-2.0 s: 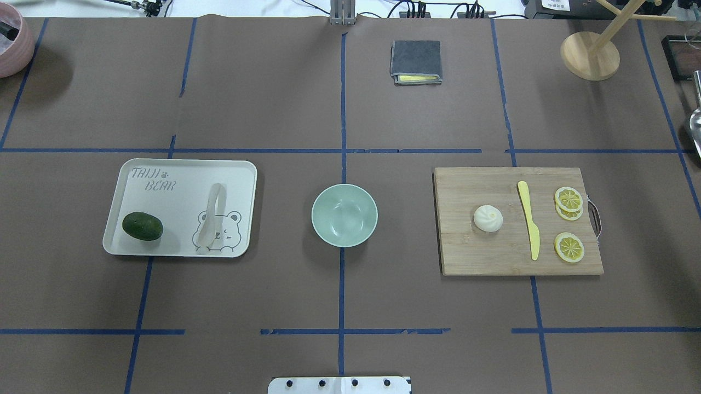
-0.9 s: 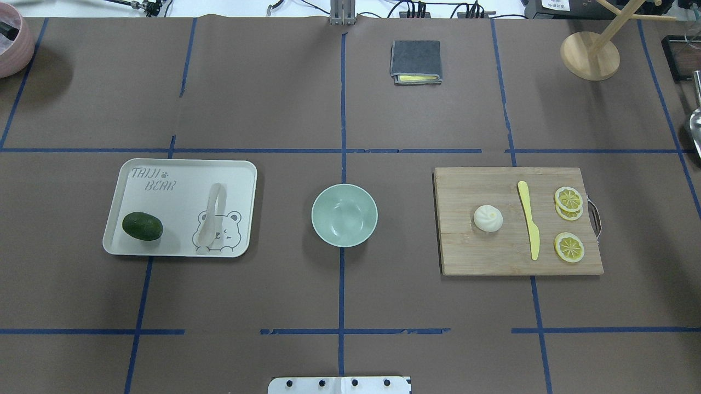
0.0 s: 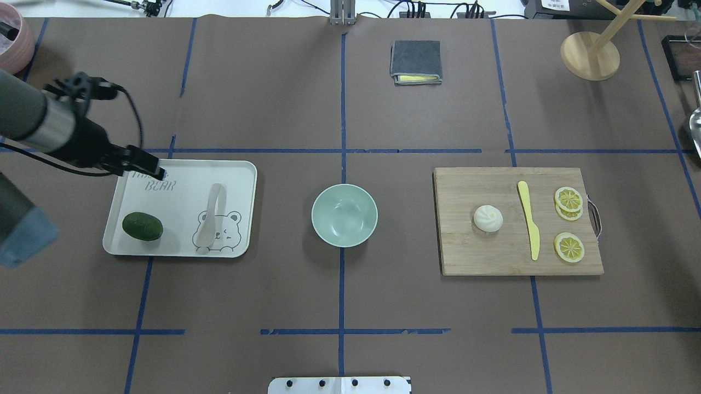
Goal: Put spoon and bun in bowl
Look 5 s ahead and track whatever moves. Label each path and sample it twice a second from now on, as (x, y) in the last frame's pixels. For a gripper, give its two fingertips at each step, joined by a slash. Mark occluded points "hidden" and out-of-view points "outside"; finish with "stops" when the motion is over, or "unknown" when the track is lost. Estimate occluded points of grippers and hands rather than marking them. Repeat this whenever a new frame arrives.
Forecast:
white soup spoon: (209, 217) (209, 217) (209, 217) (211, 216) (226, 208) (269, 194) (325, 185) (338, 194) (342, 205) stops
robot's left gripper: (123, 171)/(159, 175) (186, 193)/(220, 197) (192, 204)/(225, 209) (202, 206)/(224, 210) (222, 201)/(229, 202) (272, 181)/(280, 182) (329, 176)/(336, 176) (335, 180)/(344, 181) (306, 181)/(339, 182) (251, 165)/(284, 169) (216, 158)/(248, 162)
robot's right gripper: outside outside outside outside outside outside outside outside (648, 182)/(680, 175) (543, 196)/(578, 197) (483, 210)/(522, 213)

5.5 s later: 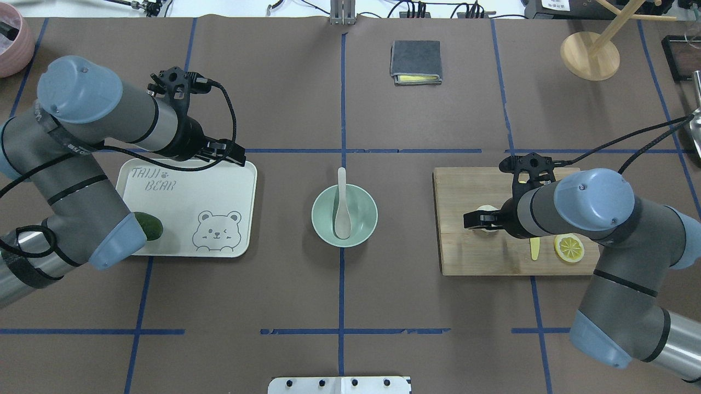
white steamed bun: (487, 219) (487, 219) (487, 219) (486, 218) (473, 212) (395, 204) hidden hidden (341, 227) stops
robot's left gripper: (211, 157)/(243, 161) (211, 157)/(243, 162) (211, 157)/(243, 161) (211, 157)/(243, 161) (210, 156)/(242, 160) (183, 153)/(215, 158) (163, 151)/(195, 157) (162, 150)/(194, 157) (144, 146)/(177, 153) (37, 119)/(71, 136) outside
robot's right gripper: (471, 224)/(511, 224) (474, 226)/(507, 226) (474, 220)/(505, 220) (482, 219)/(494, 219) (473, 213)/(479, 213) (389, 202)/(395, 202) (334, 216)/(338, 216) (330, 220)/(342, 221) (335, 201)/(378, 208) (462, 173)/(506, 175) (626, 139)/(671, 131)

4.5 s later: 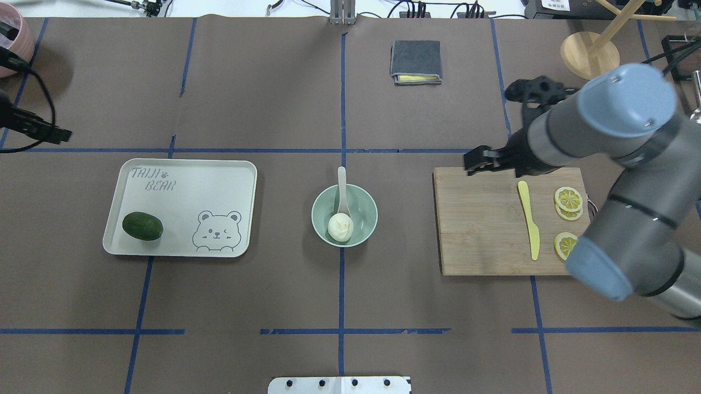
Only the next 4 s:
robot's left gripper: (33, 118)/(67, 135) outside outside outside outside outside stops
robot's right gripper: (467, 171)/(511, 173) (631, 138)/(676, 130) outside outside outside outside outside outside outside

